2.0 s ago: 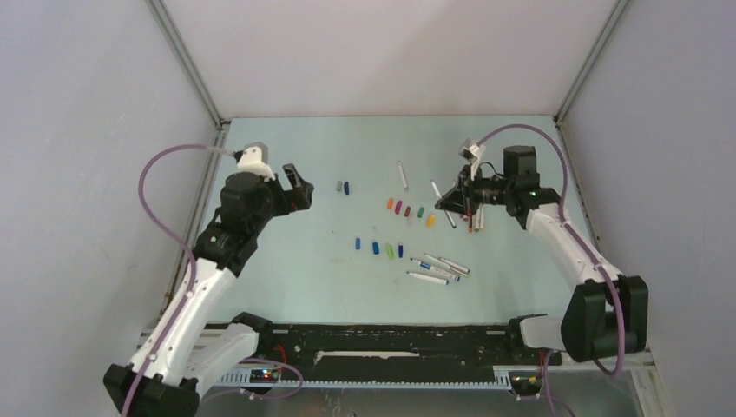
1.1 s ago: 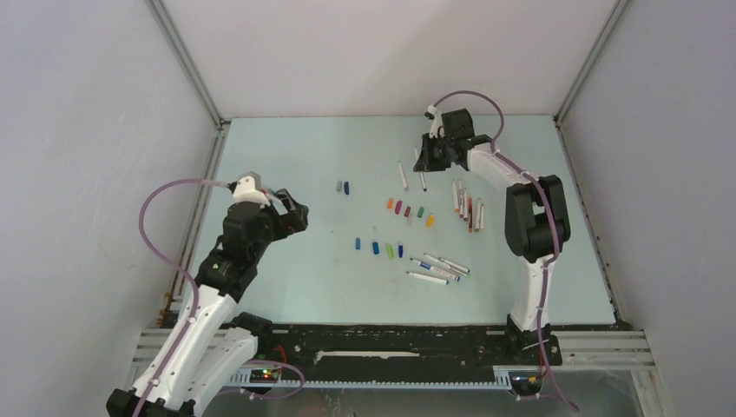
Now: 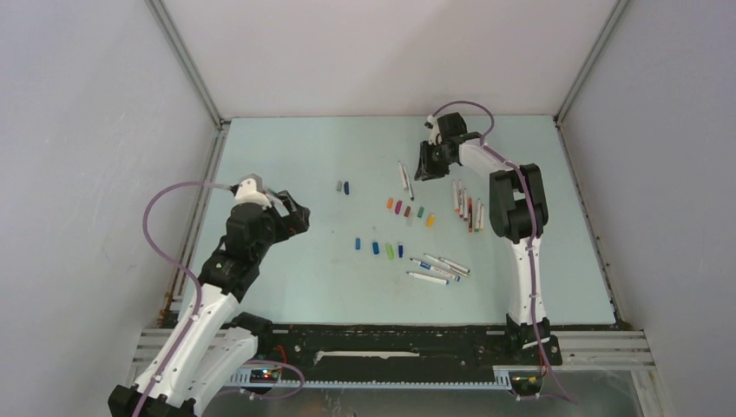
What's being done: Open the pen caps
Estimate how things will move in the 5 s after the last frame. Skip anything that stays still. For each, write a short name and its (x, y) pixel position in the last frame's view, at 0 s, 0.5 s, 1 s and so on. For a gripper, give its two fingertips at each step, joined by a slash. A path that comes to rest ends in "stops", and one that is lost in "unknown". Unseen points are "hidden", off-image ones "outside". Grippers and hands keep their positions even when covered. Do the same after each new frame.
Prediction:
white marker with red tip: (273, 197) (273, 197) (273, 197) (273, 197) (273, 197) (273, 197) (273, 197) (273, 197) (273, 201) (274, 213) (279, 222)
robot's left gripper: (277, 219)/(306, 209) (280, 217)/(308, 205) (275, 214)/(297, 197) (269, 189)/(275, 184) (271, 202)/(277, 197) (269, 201)/(277, 195) (271, 203)/(278, 198) (273, 202)/(277, 199) (274, 201)/(275, 201) (275, 208)/(275, 208) (278, 225)/(278, 225)
robot's right gripper: (417, 178)/(422, 178) (429, 175)/(436, 172) (454, 214)/(457, 209) stops

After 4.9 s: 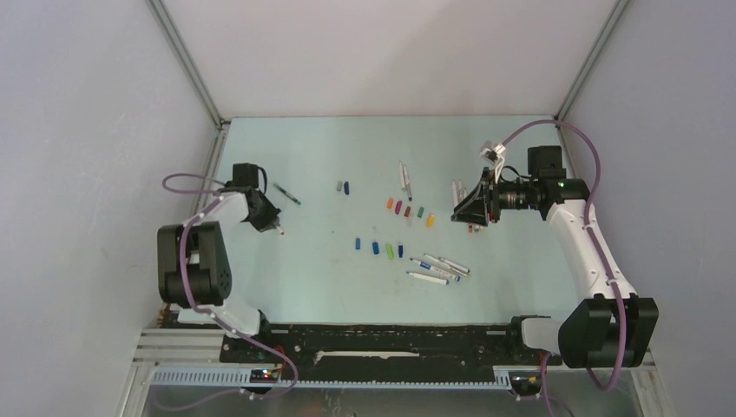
white marker with red tip: (275, 223) (310, 210) (349, 199) (403, 201) (431, 205) (441, 208) (449, 211) (458, 214) (465, 226) (466, 231) (465, 234)
red pen cap: hidden hidden (343, 180) (401, 180) (428, 182) (438, 185) (447, 188) (455, 192) (463, 207) (463, 213) (462, 216)
robot's left gripper: (277, 224)/(277, 224) (299, 215)/(299, 215) (351, 201)/(351, 201) (405, 206)/(405, 206) (434, 208)/(434, 208) (441, 211)/(441, 211) (445, 209)/(445, 209) (426, 203)/(436, 216) (391, 188)/(410, 209) (393, 191)/(413, 209) (401, 187)/(420, 206)
robot's right gripper: (452, 216)/(454, 210) (450, 221)/(451, 215) (443, 232)/(443, 224) (435, 216)/(437, 206) (437, 208)/(439, 198) (438, 200)/(439, 194) (436, 199)/(436, 198) (449, 206)/(449, 206) (460, 221)/(460, 221) (459, 227)/(459, 226) (459, 230)/(459, 230)

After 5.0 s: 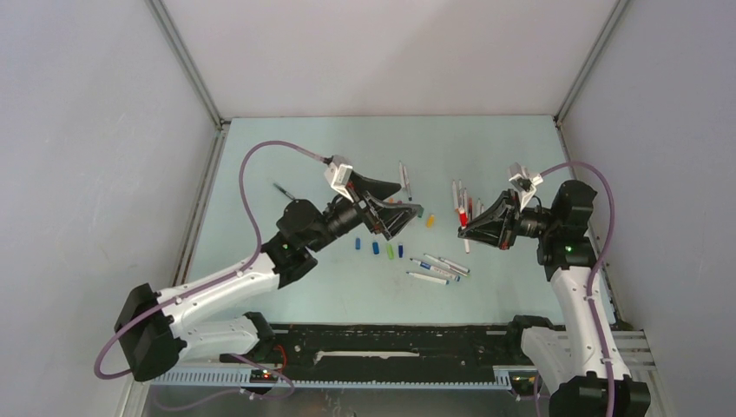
white marker with red tip: (465, 234) (459, 238) (454, 242) (453, 243) (453, 242) (453, 241) (452, 240) (448, 236) (444, 238) (441, 231) (434, 202)
red pen cap: (462, 217) (456, 221) (450, 226) (449, 227) (449, 226) (450, 225) (450, 222) (443, 220) (418, 162) (379, 147) (347, 195)
robot's left gripper: (401, 185)/(420, 204) (408, 182)/(424, 202) (414, 175)/(426, 197) (436, 192)/(444, 210) (446, 205)/(451, 214) (452, 213)/(455, 217) (457, 213)/(457, 214) (448, 207)/(448, 207) (411, 119)/(412, 120) (373, 140)/(374, 140) (338, 197)/(338, 197)
robot's right gripper: (459, 230)/(459, 230) (453, 234)/(453, 234) (446, 239)/(446, 239) (446, 239)/(446, 238) (446, 238)/(445, 238) (445, 236)/(445, 236) (444, 234)/(444, 234) (440, 231)/(440, 231) (435, 235)/(435, 235) (439, 232)/(439, 232) (431, 201)/(431, 201)

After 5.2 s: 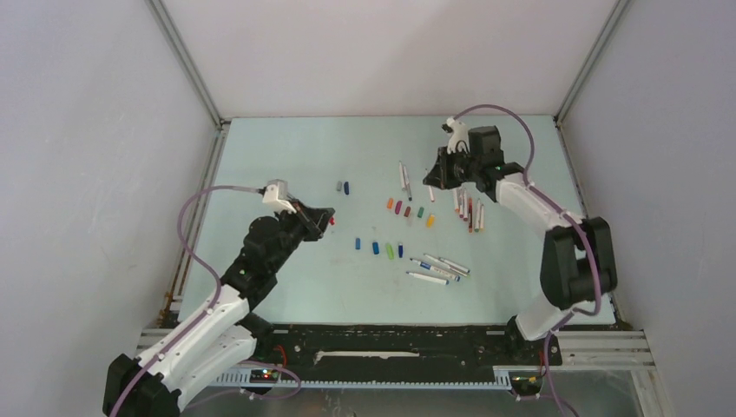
red pen cap: (331, 219) (329, 224) (329, 226) (330, 226) (338, 215) (347, 203) (352, 197) (357, 192) stops
robot's left gripper: (330, 209)/(331, 208) (327, 215)/(328, 214) (327, 215)/(328, 215) (326, 215)/(327, 215) (335, 212)/(336, 212) (356, 189)/(357, 188) (363, 184)/(364, 183) (357, 188)/(361, 188) (353, 185)/(361, 185) (319, 168)/(340, 166) (287, 193)/(311, 183)
robot's right gripper: (426, 181)/(426, 181) (418, 173)/(418, 173) (417, 178)/(419, 178) (419, 178)/(427, 178) (446, 187)/(454, 179) (448, 209)/(454, 201) (452, 207)/(457, 198) stops

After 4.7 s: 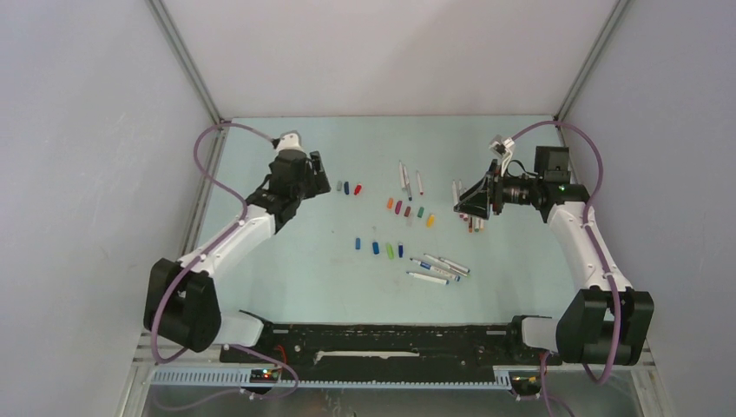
slim green pen: hidden hidden (286, 194) (286, 194) (288, 194) (290, 194) (291, 194) (294, 199) (304, 214) (315, 227) (315, 227)
robot's left gripper: (299, 184)/(325, 177) (285, 195)/(307, 184) (287, 197)/(300, 191) (288, 198)/(300, 193) (290, 197)/(297, 193) (294, 197)/(301, 192) (292, 197)/(298, 193) (298, 199)/(300, 198) (313, 219)/(315, 218) (316, 232)/(319, 231) (313, 226)/(319, 224)

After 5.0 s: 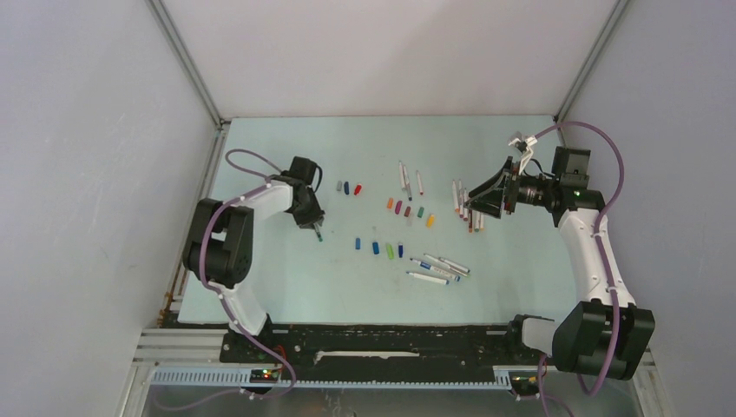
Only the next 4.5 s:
slim green pen: (315, 227) (316, 227) (323, 224) (377, 207) (418, 201) (433, 209) (442, 213) (445, 213) (444, 220) (442, 228)
robot's left gripper: (313, 226)/(319, 224) (316, 225)/(317, 225) (322, 226)/(323, 225) (376, 210)/(376, 210) (422, 210)/(422, 210) (438, 216)/(438, 216) (442, 222)/(443, 222) (446, 221)/(446, 221) (419, 198)/(436, 216) (426, 198)/(441, 214)
robot's right gripper: (465, 203)/(469, 194) (466, 202)/(470, 194) (462, 213)/(464, 202) (441, 246)/(437, 228) (437, 234)/(435, 219) (440, 222)/(440, 210) (441, 213)/(441, 207) (438, 210)/(438, 210) (438, 218)/(438, 218) (435, 228)/(435, 228)

